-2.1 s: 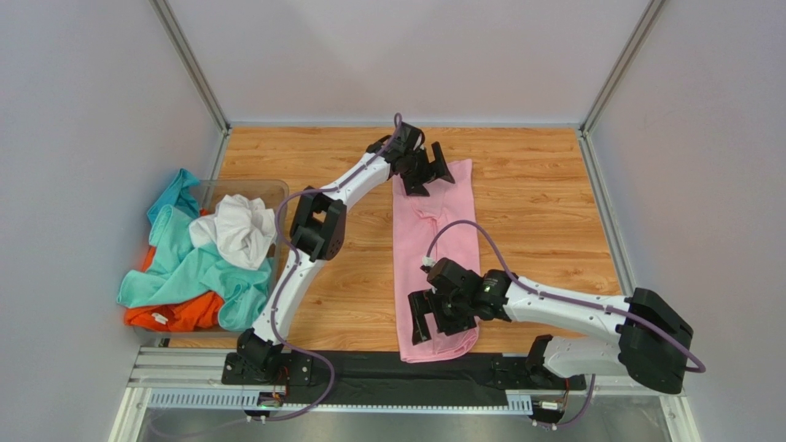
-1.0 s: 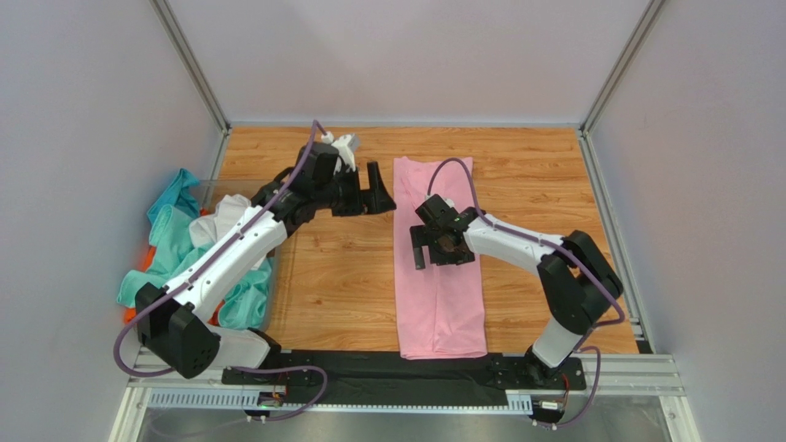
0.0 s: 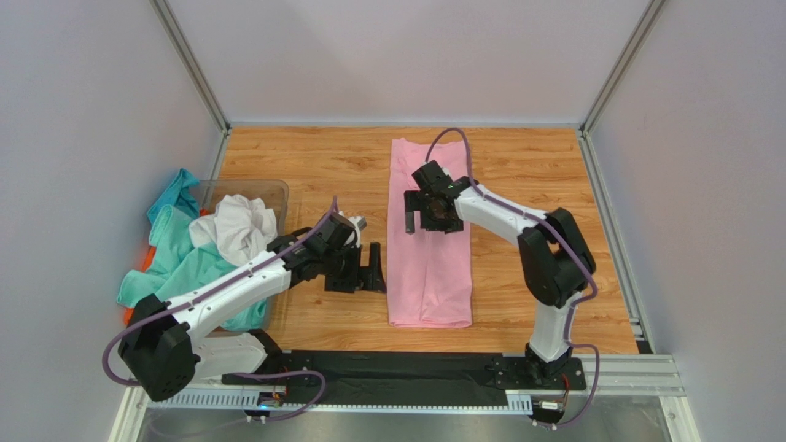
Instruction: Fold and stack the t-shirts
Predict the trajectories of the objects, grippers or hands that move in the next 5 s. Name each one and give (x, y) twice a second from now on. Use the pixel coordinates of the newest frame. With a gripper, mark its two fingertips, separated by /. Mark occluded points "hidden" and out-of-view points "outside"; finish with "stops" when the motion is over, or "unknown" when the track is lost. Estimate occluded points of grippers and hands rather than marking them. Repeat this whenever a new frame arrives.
pink t-shirt: (430, 235) (430, 235) (430, 235) (430, 235) (429, 237) (427, 249) (427, 250) (427, 232) (428, 223) stops
robot's left gripper: (355, 291)/(386, 290) (369, 319)/(397, 319) (394, 325)/(394, 325) (393, 324)/(393, 324) (387, 324)/(387, 324) (381, 335)/(381, 335) (376, 329)/(376, 329) (388, 279)/(388, 279) (390, 243)/(390, 243) (395, 229)/(395, 229) (393, 229)/(393, 229)
robot's right gripper: (412, 231)/(446, 230) (454, 295)/(490, 298) (449, 311)/(484, 312) (459, 318)/(475, 319) (471, 327)/(471, 327) (467, 343)/(467, 343) (463, 336)/(463, 336) (463, 282)/(463, 282) (466, 244)/(466, 244) (468, 235)/(468, 235) (464, 234)/(465, 234)

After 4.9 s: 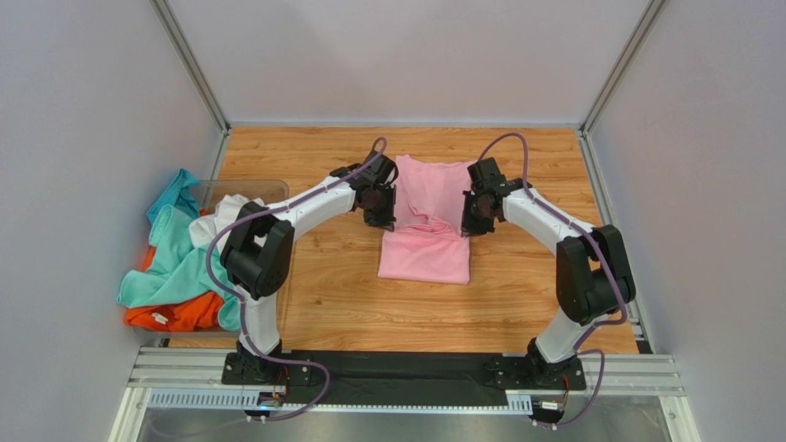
pink t-shirt: (429, 221) (429, 221) (429, 221) (429, 221) (428, 221) (427, 221) (425, 224) (423, 228) (424, 254) (416, 280) (408, 290)
robot's left gripper: (393, 229)/(393, 229) (378, 229)/(407, 228) (354, 256)/(384, 254) (357, 279)/(383, 275) (372, 275)/(384, 273) (381, 277)/(381, 277) (379, 280)/(379, 280) (376, 280)/(376, 280) (370, 289)/(370, 289) (355, 289)/(355, 289) (348, 277)/(348, 277)
robot's right gripper: (464, 234)/(465, 234) (457, 225)/(475, 229) (442, 251)/(473, 256) (443, 280)/(475, 286) (448, 283)/(479, 290) (448, 282)/(477, 289) (456, 286)/(464, 288) (457, 289)/(457, 289) (456, 319)/(456, 319) (448, 340)/(448, 340) (446, 333)/(446, 333)

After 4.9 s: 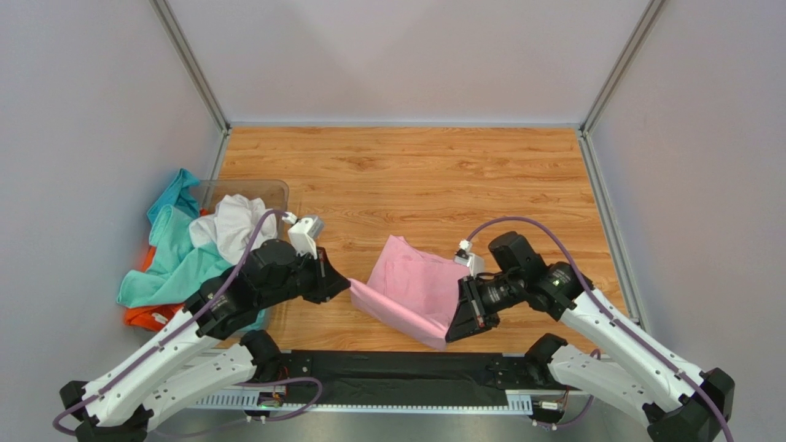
pink t-shirt: (409, 291) (407, 286) (411, 279) (414, 275) (420, 270) (423, 264) stops
robot's left gripper: (350, 282)/(350, 282) (352, 263)/(352, 263) (363, 242)/(363, 242) (382, 230)/(382, 230) (390, 228)/(390, 228) (380, 222)/(405, 221) (386, 228)/(416, 227) (393, 253)/(421, 252) (376, 257)/(406, 256) (383, 237)/(413, 238) (387, 237)/(415, 236)
robot's right gripper: (446, 339)/(446, 339) (449, 311)/(449, 311) (454, 290)/(454, 290) (462, 266)/(462, 266) (466, 254)/(466, 254) (462, 234)/(471, 241) (447, 246)/(469, 256) (435, 262)/(458, 273) (437, 263)/(461, 272) (434, 236)/(459, 243) (436, 236)/(461, 246)

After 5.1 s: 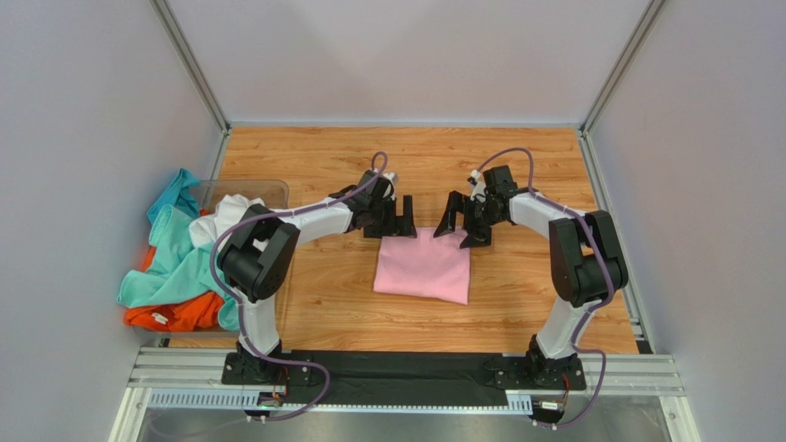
pink t-shirt: (424, 264) (424, 261) (424, 260) (424, 260) (424, 249) (452, 209) (498, 170) (531, 160) stops
robot's left gripper: (389, 236)/(416, 235) (377, 226)/(407, 225) (332, 247)/(364, 246) (311, 262)/(343, 257) (303, 265)/(336, 259) (296, 263)/(330, 257) (282, 258)/(317, 249) (280, 257)/(315, 247) (283, 254)/(318, 245) (289, 241)/(324, 234) (289, 245)/(324, 238)
robot's right gripper: (435, 235)/(460, 245) (440, 222)/(466, 229) (459, 254)/(488, 260) (456, 267)/(481, 271) (456, 257)/(461, 257) (479, 204)/(481, 204) (534, 167)/(535, 167) (567, 161)/(569, 161) (558, 152)/(589, 153) (564, 138)/(601, 146) (527, 209)/(564, 222)

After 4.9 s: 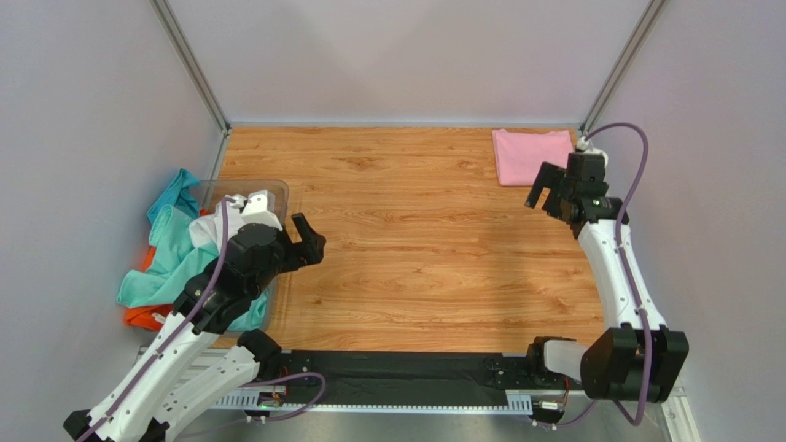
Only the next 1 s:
robot's right gripper: (534, 200)/(571, 214) (512, 241)/(546, 255) (514, 234)/(547, 249)

